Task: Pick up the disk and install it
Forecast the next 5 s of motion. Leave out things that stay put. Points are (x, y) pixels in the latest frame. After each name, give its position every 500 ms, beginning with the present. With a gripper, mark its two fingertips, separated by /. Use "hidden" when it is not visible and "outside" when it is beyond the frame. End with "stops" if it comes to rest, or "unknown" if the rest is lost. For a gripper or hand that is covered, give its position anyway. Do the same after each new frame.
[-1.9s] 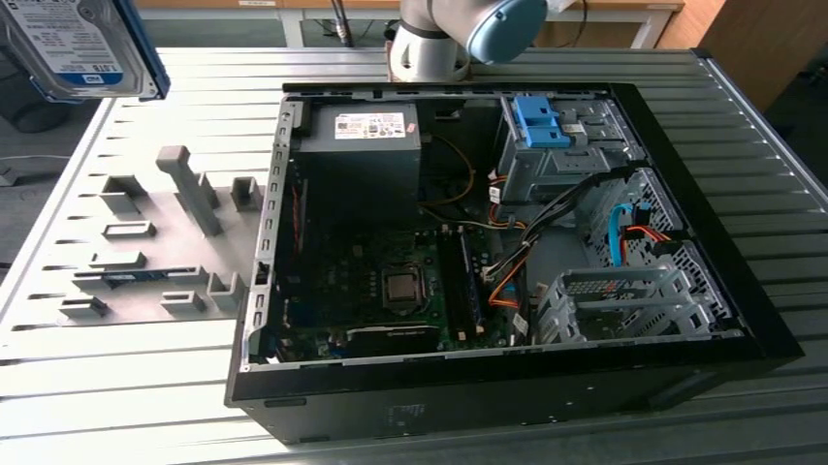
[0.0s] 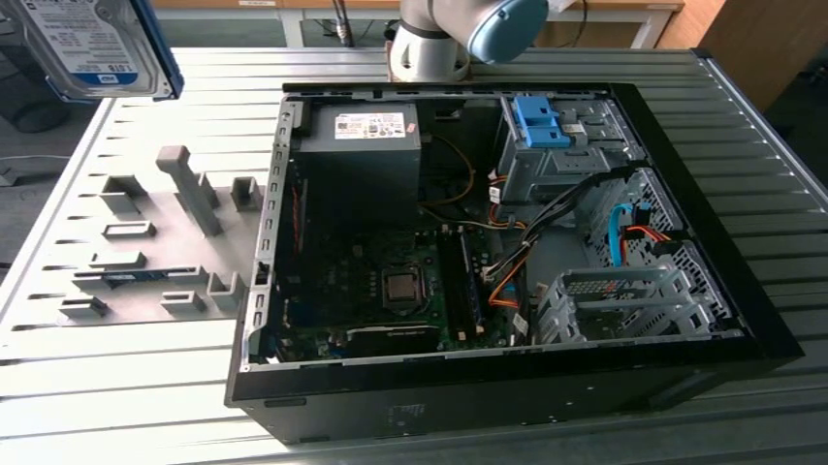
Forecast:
hard disk in blue caddy: (85, 32) (92, 32) (99, 32) (104, 32) (108, 32) (112, 32) (116, 32) (123, 32) (129, 32) (136, 32) (142, 32)

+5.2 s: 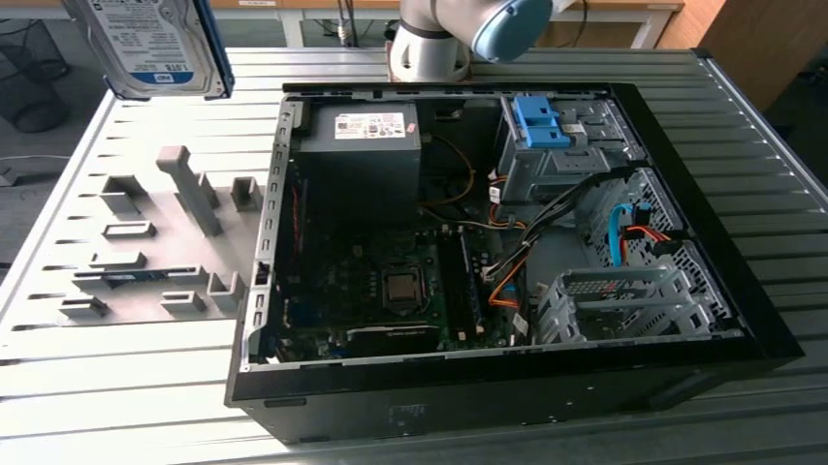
hard disk in blue caddy: (145, 32) (150, 32) (155, 32) (160, 32) (165, 32) (169, 32) (171, 32) (174, 32) (176, 32) stops

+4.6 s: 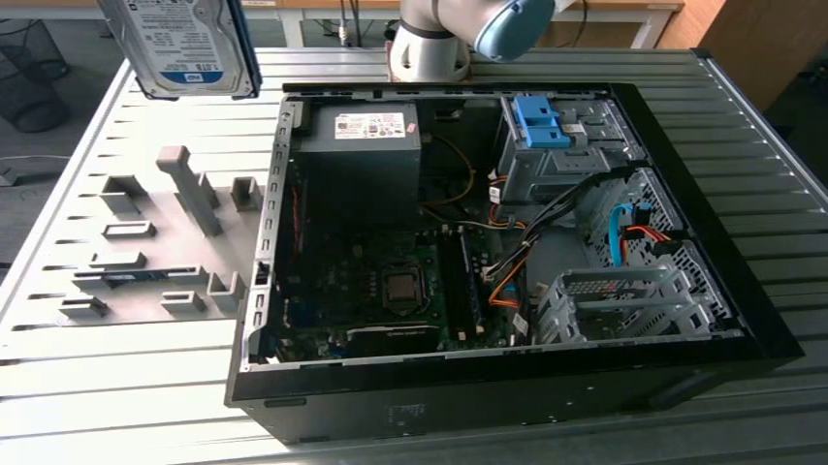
hard disk in blue caddy: (179, 32) (181, 32) (189, 32) (211, 31) (232, 31) (250, 31) (249, 34) (248, 36) (247, 38) (252, 39) (260, 38)

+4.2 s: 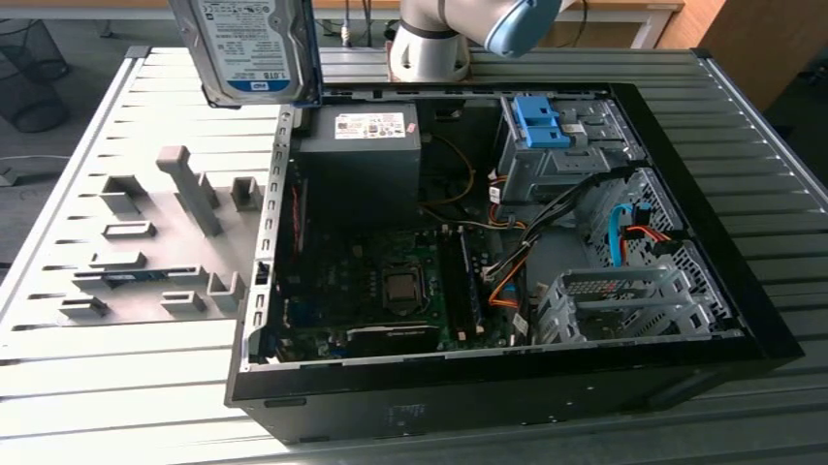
hard disk in blue caddy: (247, 39) (255, 38) (263, 38) (271, 38) (279, 38) (287, 37) (296, 37) (306, 37) (315, 36) (322, 36) (324, 39)

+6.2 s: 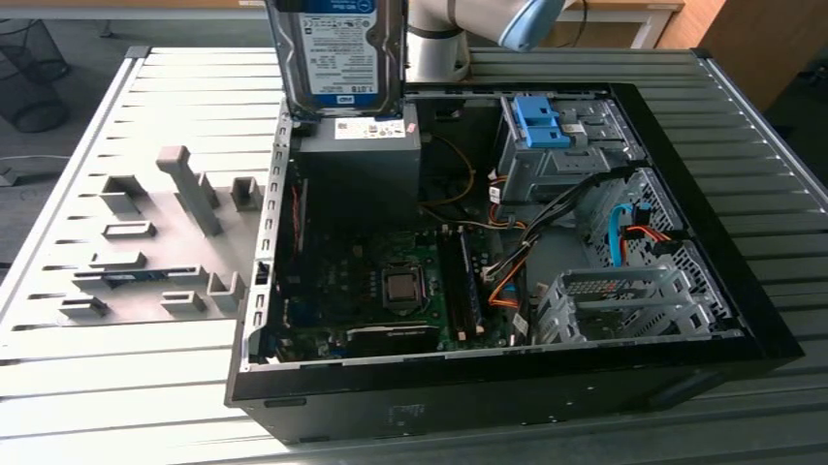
hard disk in blue caddy: (339, 48) (362, 48) (386, 49) (409, 49) (431, 49) (447, 49) (460, 50) (464, 52) (467, 57) (469, 63) (472, 69)
robot gripper: (290, 10)/(294, 1) (315, 11)/(318, 1) (341, 11)/(343, 1) (366, 11)/(368, 1) (391, 12)/(391, 1) (410, 12)/(410, 1) (425, 13)/(424, 2) (429, 16)/(428, 3) (432, 21)/(430, 7) (433, 28)/(432, 13) (434, 35)/(433, 19)

